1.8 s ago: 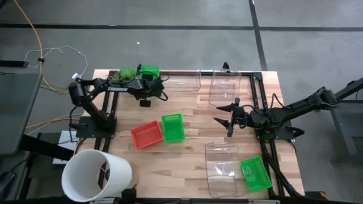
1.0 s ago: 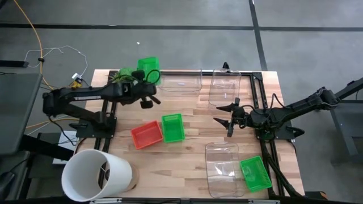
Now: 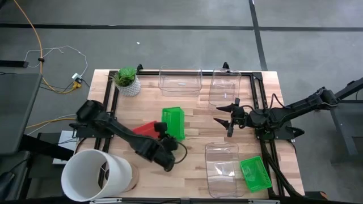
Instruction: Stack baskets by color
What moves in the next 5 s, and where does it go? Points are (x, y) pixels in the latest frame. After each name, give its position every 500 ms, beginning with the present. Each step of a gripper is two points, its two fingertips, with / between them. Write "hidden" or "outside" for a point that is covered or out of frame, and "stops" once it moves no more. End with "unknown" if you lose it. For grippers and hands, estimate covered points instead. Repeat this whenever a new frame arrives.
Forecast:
robot's left gripper: (173, 136)/(173, 136) (172, 138)/(172, 138) (170, 138)/(170, 138) (170, 137)/(170, 138) (171, 131)/(170, 137) (168, 120)/(169, 127) (162, 111)/(163, 118) (158, 104)/(159, 110) (157, 100)/(159, 107) stops
robot's right gripper: (214, 118)/(216, 109) (214, 119)/(216, 109) (214, 119)/(216, 109) (214, 117)/(217, 108) (214, 117)/(217, 108) (214, 118)/(217, 109) (214, 117)/(217, 109) (214, 118)/(217, 109) (214, 116)/(216, 108) (215, 127)/(215, 118) (237, 152)/(239, 144)

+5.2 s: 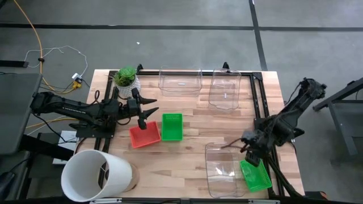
green plastic basket: (172, 127) (172, 127) (172, 127) (172, 127) (172, 127) (172, 127) (172, 127) (172, 127) (172, 127) (175, 129) (179, 130)
green plastic basket: (172, 127) (172, 127) (172, 127) (172, 127) (172, 127) (172, 127) (172, 127) (172, 127) (172, 127) (175, 130) (179, 131)
green plastic basket: (256, 174) (256, 174) (256, 174) (254, 174) (253, 174) (249, 170) (231, 155) (203, 140) (175, 126) (178, 126) (181, 128)
robot's right gripper: (246, 159)/(249, 152) (254, 162)/(255, 152) (252, 161)/(252, 151) (250, 160)/(250, 156) (252, 159)/(252, 159) (257, 159)/(257, 159) (235, 136)/(235, 136) (196, 120)/(196, 120) (180, 112)/(180, 112) stops

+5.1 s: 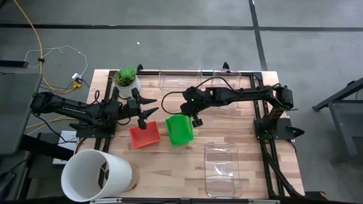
green plastic basket: (179, 130) (185, 134) (187, 136) (191, 135) stops
green plastic basket: (179, 131) (185, 134) (187, 137) (191, 136) stops
green plastic basket: (181, 129) (186, 132) (187, 135) (191, 135) stops
robot's right gripper: (182, 114)/(182, 114) (184, 119)/(184, 118) (185, 123)/(184, 122) (189, 122)/(189, 122) (191, 121)/(190, 119) (197, 122)/(194, 115) (217, 122)/(217, 115) (213, 124)/(213, 116) (212, 122)/(212, 113) (219, 137)/(218, 129) (225, 147)/(225, 140)

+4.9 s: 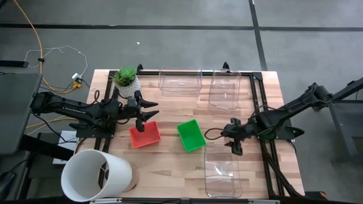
clear plastic bin: (223, 170) (223, 170) (229, 173) (224, 161) (222, 116) (222, 85) (224, 85) (225, 89) (224, 93) stops
robot's right gripper: (224, 145)/(224, 138) (228, 150)/(228, 142) (230, 148)/(230, 148) (228, 138)/(228, 138) (230, 84)/(230, 84) (238, 61)/(238, 61) (237, 63)/(237, 63) (235, 71)/(235, 71) (235, 79)/(235, 78) (234, 78)/(235, 75) (229, 80)/(232, 74)

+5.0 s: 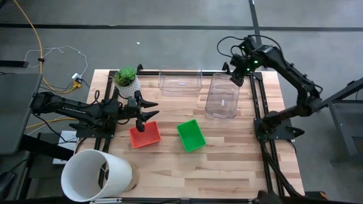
clear plastic bin: (180, 82) (180, 82) (180, 82) (180, 82) (180, 82) (180, 82) (180, 82) (179, 79) (179, 74) (185, 74) (187, 75)
robot's left gripper: (158, 105)/(159, 111) (158, 105)/(159, 111) (158, 104)/(159, 110) (158, 100)/(159, 106) (172, 92)/(175, 98) (176, 87)/(178, 92) (174, 89)/(175, 94) (173, 92)/(173, 93) (175, 83)/(175, 83) (185, 91)/(185, 91) (186, 93)/(186, 93)
robot's right gripper: (229, 80)/(232, 74) (219, 95)/(218, 88) (216, 104)/(216, 97) (214, 103)/(214, 96) (214, 103)/(214, 96) (214, 104)/(214, 96) (214, 105)/(215, 97) (214, 105)/(215, 98) (216, 101)/(217, 93) (235, 92)/(241, 88) (244, 93)/(245, 93)

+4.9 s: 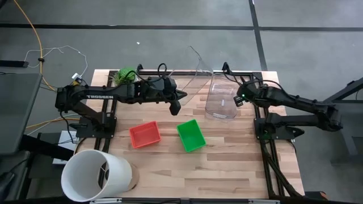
clear plastic bin: (223, 95) (218, 96) (206, 95) (204, 95) (202, 95) (200, 94) (196, 94) (190, 93) (185, 92) stops
clear plastic bin: (222, 97) (218, 97) (206, 96) (204, 96) (202, 96) (200, 95) (196, 95) (190, 94) (185, 93) stops
clear plastic bin: (187, 75) (185, 74) (186, 71) (202, 71) (204, 76) (201, 82) (195, 85) (186, 86) (180, 87) (181, 88) (183, 90)
robot's left gripper: (186, 93)/(186, 93) (185, 93)/(185, 93) (184, 90)/(184, 90) (197, 82)/(197, 82) (206, 93)/(206, 93) (207, 99)/(207, 99) (199, 96)/(199, 96) (186, 97)/(186, 97) (181, 101)/(181, 101) (181, 98)/(182, 100) (186, 88)/(189, 95)
robot's right gripper: (245, 92)/(246, 92) (234, 94)/(234, 94) (220, 92)/(220, 92) (232, 90)/(232, 90) (240, 91)/(240, 91) stops

